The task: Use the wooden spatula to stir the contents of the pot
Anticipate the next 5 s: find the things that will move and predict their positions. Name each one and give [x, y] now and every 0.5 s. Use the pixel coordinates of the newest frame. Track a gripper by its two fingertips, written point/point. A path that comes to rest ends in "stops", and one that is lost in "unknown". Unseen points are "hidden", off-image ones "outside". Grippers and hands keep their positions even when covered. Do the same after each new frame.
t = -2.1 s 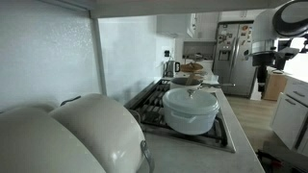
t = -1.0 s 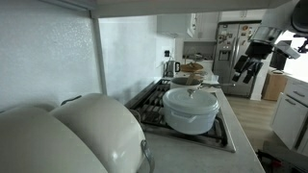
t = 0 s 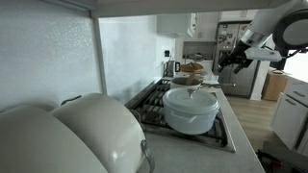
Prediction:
gripper: [233, 72]/[219, 71] [220, 72]/[205, 69] [220, 73]/[206, 70] [218, 72]/[203, 70] [221, 68]/[204, 66] [218, 70]/[201, 68] [212, 74]/[196, 73] [206, 76]/[191, 74] [202, 77]/[187, 76] [199, 78]/[183, 77] [197, 79]/[182, 77]

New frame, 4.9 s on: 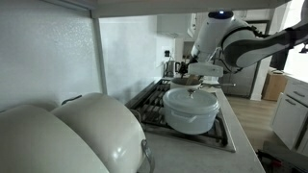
wooden spatula: [189, 82] [189, 82] [190, 82] [190, 81] [191, 80] [192, 79] [192, 77] [193, 73] [193, 68] [191, 67] [188, 68]
gripper: [197, 79]/[182, 77] [197, 79]/[184, 79] [195, 80]/[188, 79] [195, 79]/[190, 79] [196, 78]/[191, 78] [196, 76]/[191, 76] [197, 73]/[192, 72] [198, 67]/[194, 67] [198, 59]/[194, 58] [196, 58]/[192, 57] [192, 60]/[188, 60]

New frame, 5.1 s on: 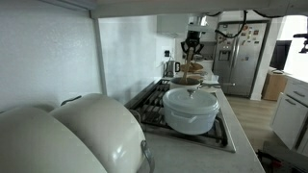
wooden spatula: [187, 68] [183, 68] [187, 67] [192, 66] [196, 66] [193, 67] [191, 67] [187, 68] stops
gripper: [191, 60]/[187, 60] [187, 60]/[183, 59] [187, 59]/[182, 58] [194, 57]/[189, 57] [202, 56]/[197, 56] [200, 57]/[195, 57] [194, 59]/[190, 59] [190, 60]/[186, 60] [189, 60]/[185, 60] [190, 60]/[186, 60] [192, 60]/[188, 60]

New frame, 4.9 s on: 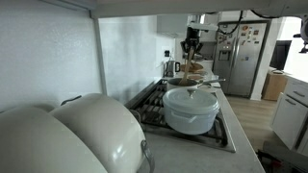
gripper: [191, 60]/[187, 60] [194, 61]/[190, 61] [195, 60]/[191, 60] [196, 59]/[192, 59] [197, 61]/[193, 62] [193, 62]/[189, 62] [194, 60]/[190, 61] [197, 60]/[193, 60] [199, 59]/[195, 59] [199, 58]/[195, 58] [198, 61]/[194, 61]

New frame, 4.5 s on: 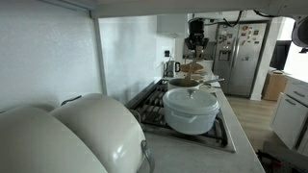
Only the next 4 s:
wooden spatula: [192, 68] [191, 70] [189, 72] [188, 74] [190, 81] [192, 84] stops
gripper: [199, 58]/[195, 58] [198, 61]/[194, 61] [195, 64]/[191, 65] [193, 67]/[189, 67] [195, 66]/[186, 68] [198, 63]/[185, 65] [203, 55]/[190, 56] [212, 50]/[199, 50] [213, 51]/[200, 50]

